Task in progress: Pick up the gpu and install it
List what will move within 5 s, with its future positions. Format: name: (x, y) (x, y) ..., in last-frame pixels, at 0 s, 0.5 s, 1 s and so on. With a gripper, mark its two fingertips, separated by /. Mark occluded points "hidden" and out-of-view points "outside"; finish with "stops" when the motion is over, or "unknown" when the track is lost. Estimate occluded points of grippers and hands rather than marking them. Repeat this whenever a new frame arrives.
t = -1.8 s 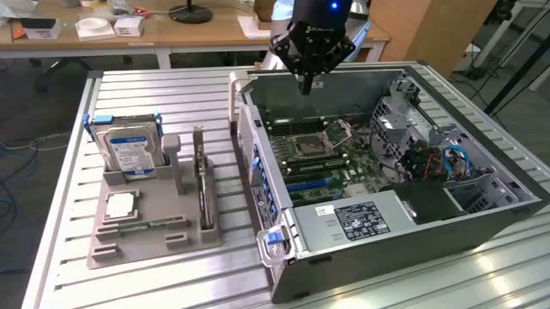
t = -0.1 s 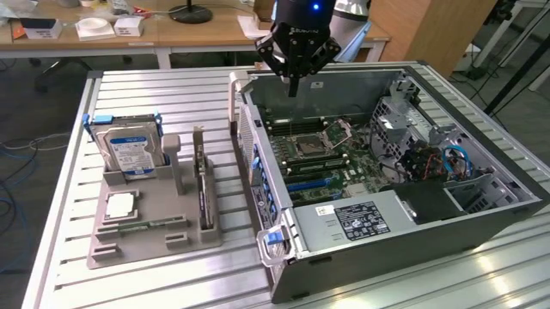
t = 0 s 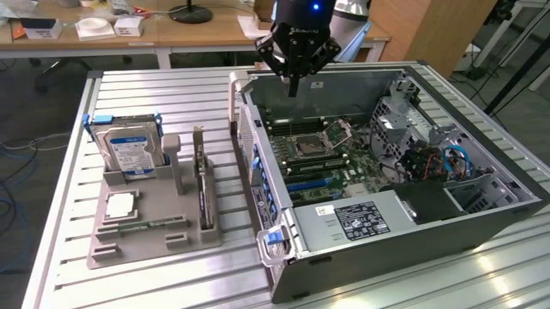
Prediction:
gripper: (289, 96)/(289, 96) (287, 97)/(287, 97) (286, 97)/(285, 97) (285, 97)/(284, 97) (284, 97)/(284, 97) (283, 97)/(283, 97) (282, 98)/(282, 98) (279, 98)/(279, 98) (276, 99)/(275, 99) (272, 99)/(272, 100) (265, 101)/(265, 101)

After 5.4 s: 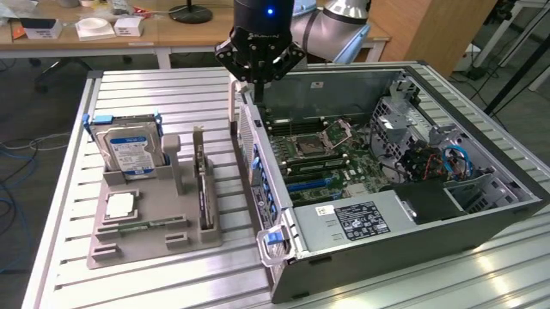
gripper: (255, 102)/(254, 102) (249, 103)/(249, 103) (243, 104)/(243, 104) (238, 104)/(238, 105) (233, 105)/(233, 105) (229, 106)/(229, 106) (225, 106)/(224, 106) (219, 107)/(219, 107) (209, 108)/(209, 108) (200, 109)/(200, 109) (198, 109)/(198, 109)

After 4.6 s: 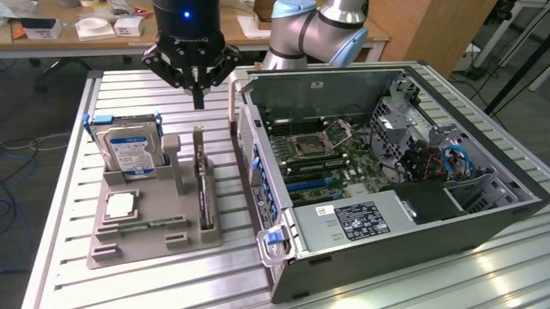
gripper: (198, 109)/(198, 109) (198, 109)/(198, 109) (198, 110)/(198, 110) (199, 112)/(198, 112) (199, 114)/(199, 114) (199, 118)/(199, 118) (200, 122)/(200, 122) (201, 126)/(200, 126) (201, 130)/(201, 130) stops

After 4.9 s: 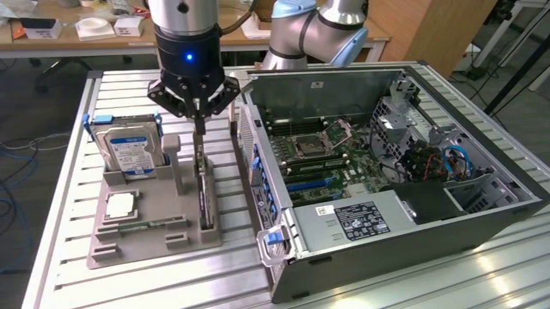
gripper: (201, 134)/(201, 135) (201, 135)/(201, 135) (201, 135)/(201, 135) (202, 139)/(201, 139) (201, 141)/(201, 141) (201, 141)/(201, 141) (201, 142)/(201, 142) (202, 145)/(201, 145) (203, 150)/(202, 150) (203, 156)/(202, 156) (202, 158)/(201, 158)

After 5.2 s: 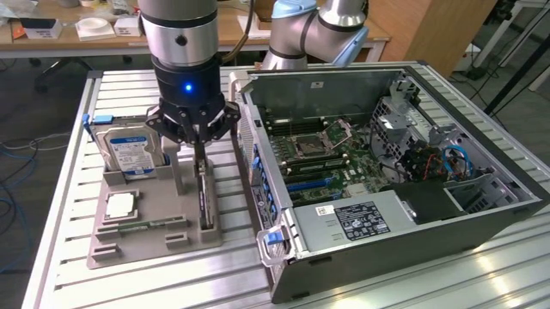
gripper: (201, 158)/(201, 158) (201, 158)/(201, 158) (202, 158)/(201, 158) (207, 158)/(195, 159) (211, 157)/(191, 159) (214, 157)/(189, 159) (214, 158)/(189, 160) (214, 161)/(189, 164) (215, 166)/(190, 168) (215, 170)/(190, 172) (215, 172)/(191, 174)

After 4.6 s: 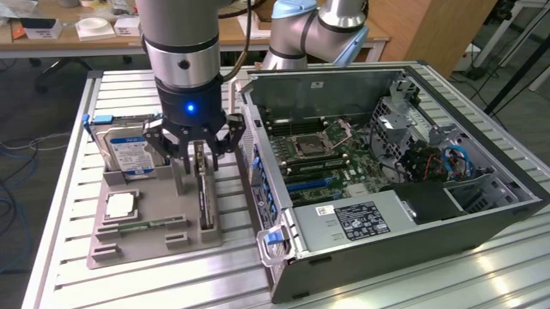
gripper: (215, 170)/(190, 173) (215, 172)/(191, 174) (215, 172)/(191, 174) (215, 172)/(191, 175) (215, 173)/(191, 176) (215, 175)/(191, 177) (215, 176)/(191, 179) (215, 178)/(192, 180) (216, 182)/(192, 184) (215, 185)/(192, 188) (214, 189)/(191, 191)

